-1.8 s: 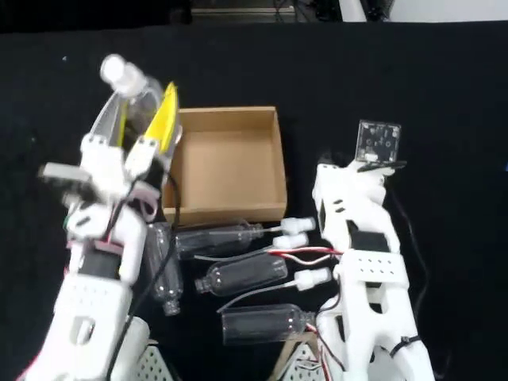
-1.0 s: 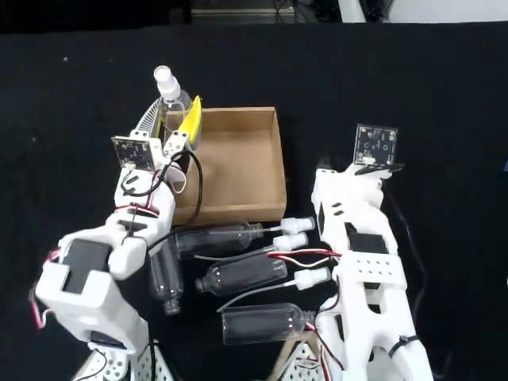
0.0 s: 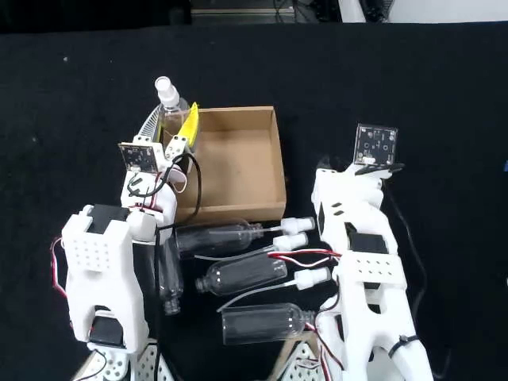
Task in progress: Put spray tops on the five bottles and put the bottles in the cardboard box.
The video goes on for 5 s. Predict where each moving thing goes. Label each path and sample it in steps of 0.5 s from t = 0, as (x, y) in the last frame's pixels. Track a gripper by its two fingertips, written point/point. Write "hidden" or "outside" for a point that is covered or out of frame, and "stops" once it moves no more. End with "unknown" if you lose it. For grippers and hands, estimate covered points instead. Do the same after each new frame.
clear bottle with spray top: (174, 116) (175, 116) (175, 116) (180, 118) (181, 121) stops
left gripper: (160, 104)/(195, 102) (161, 106)/(196, 104) (161, 106)/(196, 103) (165, 105)/(203, 105) (166, 105)/(204, 105) (165, 104)/(214, 108) (162, 93)/(218, 98) (157, 109)/(216, 113) (130, 158)/(185, 156) (121, 218)/(173, 216) (103, 234)/(155, 232)

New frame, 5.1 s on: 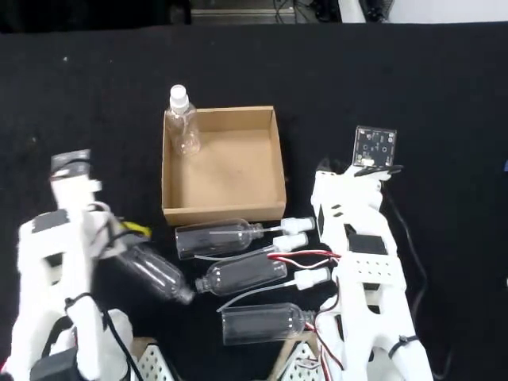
clear plastic bottle: (152, 269) (148, 270) (148, 270) (149, 270) (145, 271) (118, 266) (66, 261) (25, 256) stops
left gripper: (99, 235)/(151, 233) (36, 240)/(86, 232) (126, 248)/(146, 300) (146, 256)/(156, 304) (142, 257)/(147, 297) (111, 254)/(122, 295) (56, 248)/(84, 281) (13, 241)/(55, 269) (18, 239)/(62, 264) (19, 238)/(61, 264) (12, 242)/(42, 271)

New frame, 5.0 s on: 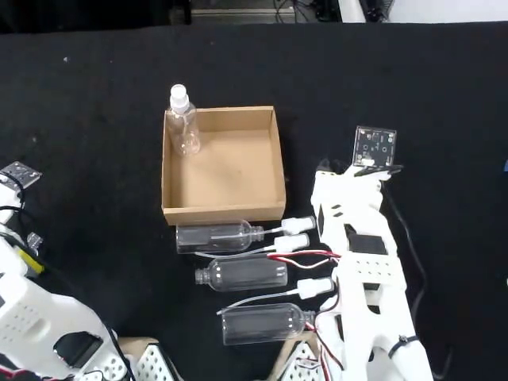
clear plastic bottle: (24, 256) (21, 252) (27, 194) (63, 172) (106, 160) (145, 164) (143, 164) (119, 163) (101, 163) stops
left gripper: (12, 242)/(42, 271) (8, 237)/(37, 263) (9, 179)/(53, 187) (33, 157)/(79, 151) (85, 143)/(132, 137) (127, 138)/(171, 141) (125, 138)/(169, 141) (99, 140)/(144, 137) (79, 141)/(124, 134) stops
right gripper: (322, 163)/(337, 161) (322, 163)/(337, 161) (322, 163)/(337, 161) (322, 163)/(337, 161) (322, 163)/(337, 161) (322, 163)/(337, 161) (322, 163)/(337, 161) (320, 177)/(332, 173) (314, 200)/(324, 191) (302, 226)/(311, 212) (296, 237)/(305, 218)

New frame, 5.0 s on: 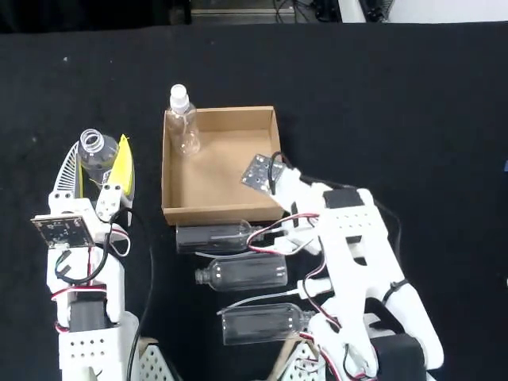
clear plastic bottle: (217, 237) (217, 237) (217, 237) (217, 237) (217, 237) (217, 236) (217, 236) (221, 235) (223, 234) (234, 236) (234, 236)
white spray top with tube: (284, 228) (284, 229) (284, 229) (285, 232) (285, 236) (286, 239) (287, 239) (291, 237) (323, 238) (383, 234) (435, 209)
white spray top with tube: (275, 248) (277, 252) (277, 252) (277, 254) (277, 256) (277, 259) (277, 262) (276, 265) stops
white spray top with tube: (298, 291) (298, 291) (298, 291) (299, 293) (300, 295) (300, 296) (300, 298) (302, 302) stops
right gripper: (296, 237)/(305, 218) (297, 239)/(302, 219) (298, 239)/(301, 220) (297, 243)/(302, 224) (297, 247)/(303, 228) (297, 250)/(304, 231) (298, 251)/(304, 233) (302, 249)/(308, 232) (334, 250)/(339, 233) (396, 247)/(400, 231) (428, 222)/(444, 221)

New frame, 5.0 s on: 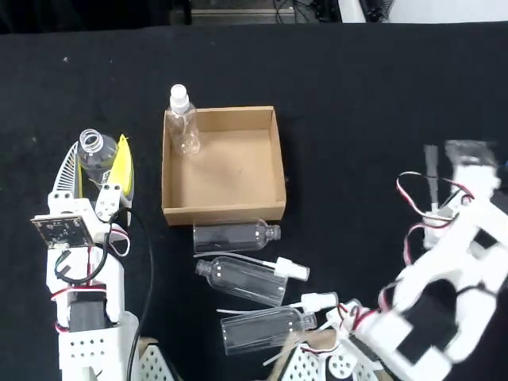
white spray top with tube: (435, 209) (437, 213) (437, 224) (437, 234) (435, 238) (434, 241) (429, 242) (428, 243) (429, 244) (432, 219) (386, 160)
right gripper: (428, 222)/(444, 221) (427, 214)/(443, 217) (430, 228)/(440, 222) (433, 242)/(438, 226) (431, 246)/(435, 229) (429, 249)/(433, 231) (424, 249)/(432, 232) (421, 242)/(435, 241) (420, 245)/(434, 239) (423, 217)/(440, 209) (372, 149)/(399, 144)

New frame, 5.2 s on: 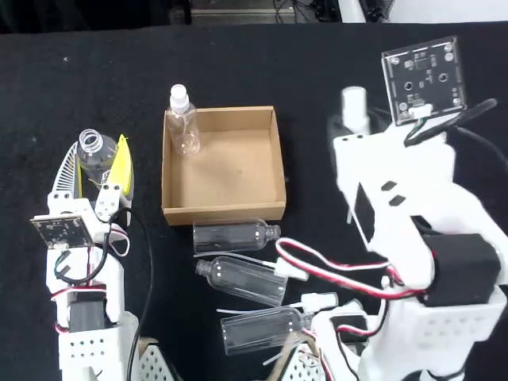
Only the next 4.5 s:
clear plastic bottle: (101, 163) (137, 169) (173, 175) (185, 175) (182, 169) (180, 165) (180, 165) (183, 173) stops
white spray top with tube: (354, 131) (347, 131) (339, 130) (319, 121) (290, 107) (260, 90) (225, 64) (202, 60) (195, 67) (192, 70)
left gripper: (78, 141)/(122, 134) (118, 145)/(161, 145) (158, 149)/(200, 155) (171, 147)/(214, 156) (166, 140)/(212, 149) (163, 135)/(210, 144) (164, 137)/(211, 146) (169, 145)/(213, 155) (170, 144)/(214, 156) (174, 143)/(217, 156)
right gripper: (337, 117)/(368, 113) (329, 117)/(360, 112) (321, 117)/(352, 110) (301, 109)/(332, 100) (272, 97)/(305, 85) (241, 81)/(277, 67) (202, 56)/(247, 40) (181, 52)/(220, 37) (174, 59)/(210, 43) (171, 62)/(205, 46)

